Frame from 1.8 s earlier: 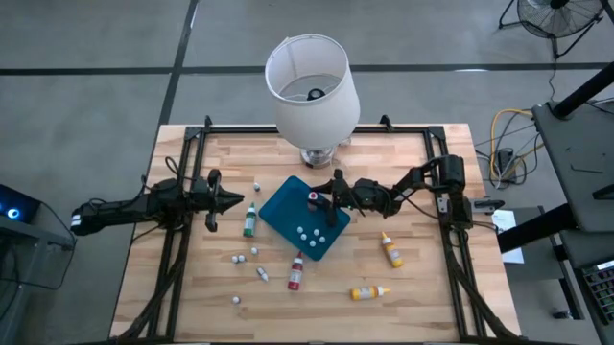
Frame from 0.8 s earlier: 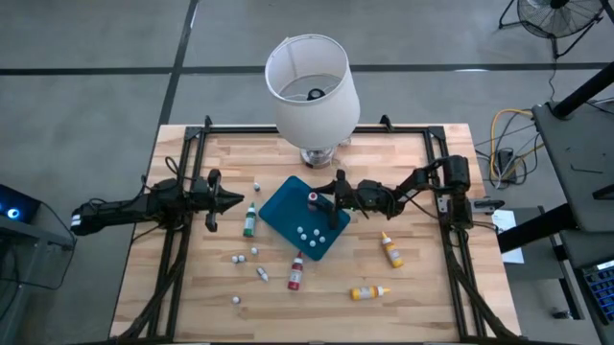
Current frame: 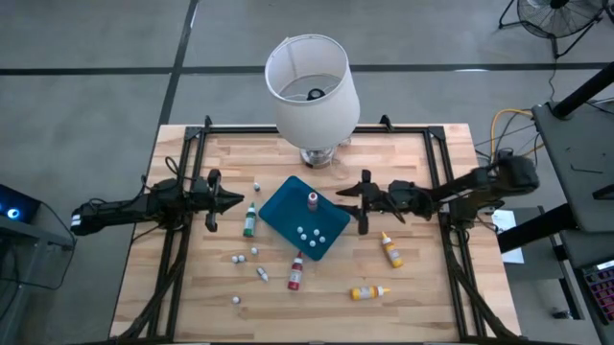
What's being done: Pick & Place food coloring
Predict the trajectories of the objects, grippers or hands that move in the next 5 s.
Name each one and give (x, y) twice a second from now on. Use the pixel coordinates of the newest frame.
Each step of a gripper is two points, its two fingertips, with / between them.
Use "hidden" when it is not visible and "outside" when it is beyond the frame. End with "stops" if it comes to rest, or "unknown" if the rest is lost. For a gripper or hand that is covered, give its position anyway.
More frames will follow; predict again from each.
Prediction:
robot's right gripper: (334, 204)/(336, 193) (349, 205)/(351, 195) (351, 218)/(352, 208) (358, 218)/(359, 208) (364, 226)/(367, 218) (381, 234)/(386, 228) (378, 241)/(385, 235) stops

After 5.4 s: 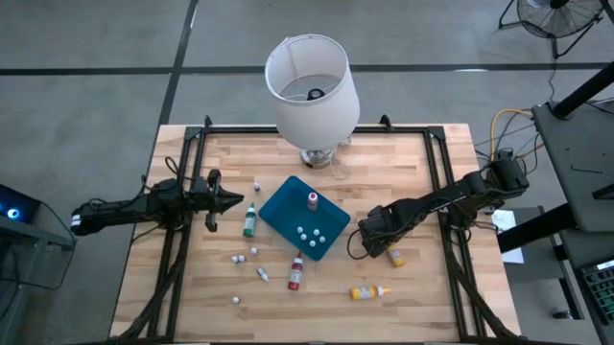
yellow food coloring bottle: (393, 252) (385, 247) (377, 242) (372, 240) hidden hidden (319, 220) (317, 223) stops
small white-capped dropper bottle: (300, 231) (300, 231) (300, 231) (300, 231) (300, 231) (300, 231) (300, 231) (295, 229) (289, 228) stops
robot's right gripper: (381, 242)/(386, 239) (380, 242)/(384, 239) (373, 234)/(377, 231) (355, 219)/(359, 215) (342, 210)/(345, 206) (340, 197)/(343, 192) (329, 196)/(332, 192) (332, 192)/(332, 192) (332, 192)/(332, 192) (323, 215)/(323, 215) (330, 226)/(329, 215)

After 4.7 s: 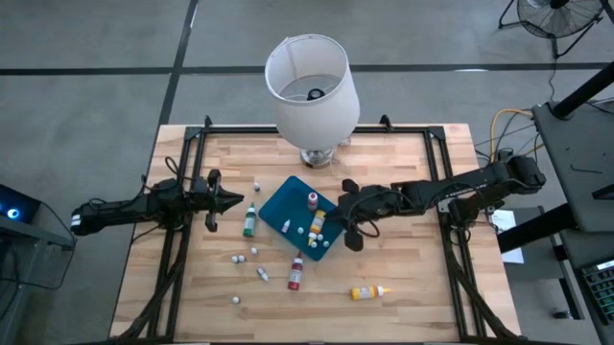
robot's right gripper: (324, 222)/(324, 218) (334, 227)/(330, 213) (335, 229)/(329, 216) (329, 228)/(321, 216) (326, 230)/(317, 221) (327, 227)/(317, 219) (322, 227)/(312, 219) (319, 227)/(309, 219) (322, 228)/(311, 221) stops

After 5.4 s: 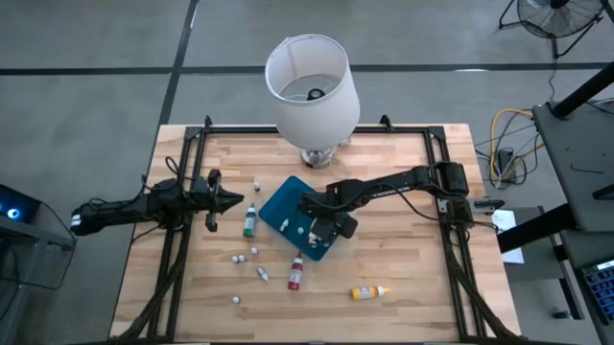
yellow food coloring bottle: (319, 226) (316, 227) (316, 227) (315, 227) (311, 221) (315, 206) (338, 191) (363, 180) (371, 168) (372, 168) (373, 175)
robot's right gripper: (324, 226)/(313, 220) (322, 227)/(311, 220) (320, 226)/(313, 222) (317, 225)/(313, 222) (316, 218)/(312, 215) (321, 203)/(318, 198) (341, 195)/(340, 189) (364, 183)/(365, 178) (370, 170)/(372, 166) (370, 171)/(373, 168) (370, 181)/(373, 177)

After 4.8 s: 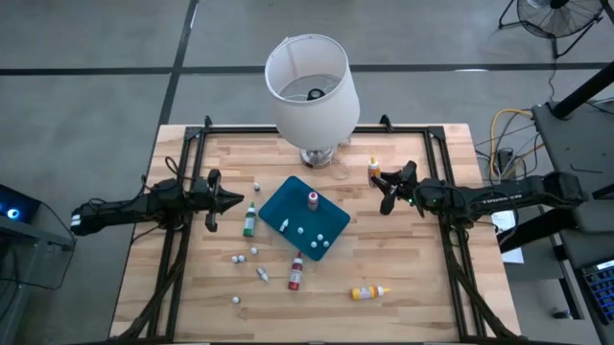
yellow food coloring bottle: (374, 172) (372, 179) (364, 180) (357, 184) (353, 183) (349, 183) (344, 182) (343, 182) (344, 183) (345, 188) (349, 188)
robot's right gripper: (371, 177)/(374, 174) (370, 184)/(372, 180) (360, 184)/(362, 181) (354, 188)/(357, 184) (352, 188)/(354, 185) (346, 187)/(348, 184) (343, 187)/(345, 184) (341, 188)/(343, 184) (344, 189)/(346, 186) (345, 197)/(347, 193) (345, 196)/(347, 193)

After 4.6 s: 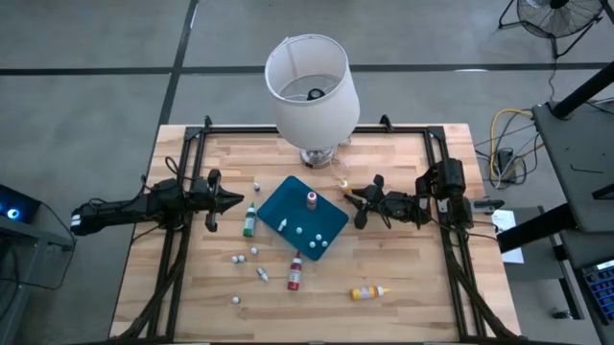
yellow food coloring bottle: (345, 190) (350, 188) (355, 191) (358, 206) (357, 227) (360, 248) (362, 256) (357, 260) (345, 268) (334, 274) (324, 280)
robot's right gripper: (345, 197)/(347, 193) (345, 196)/(347, 192) (353, 195)/(355, 191) (356, 210)/(357, 206) (356, 234)/(355, 229) (359, 255)/(357, 250) (362, 261)/(360, 255) (355, 265)/(353, 260) (343, 273)/(340, 268) (332, 279)/(330, 274) (321, 286)/(318, 280)

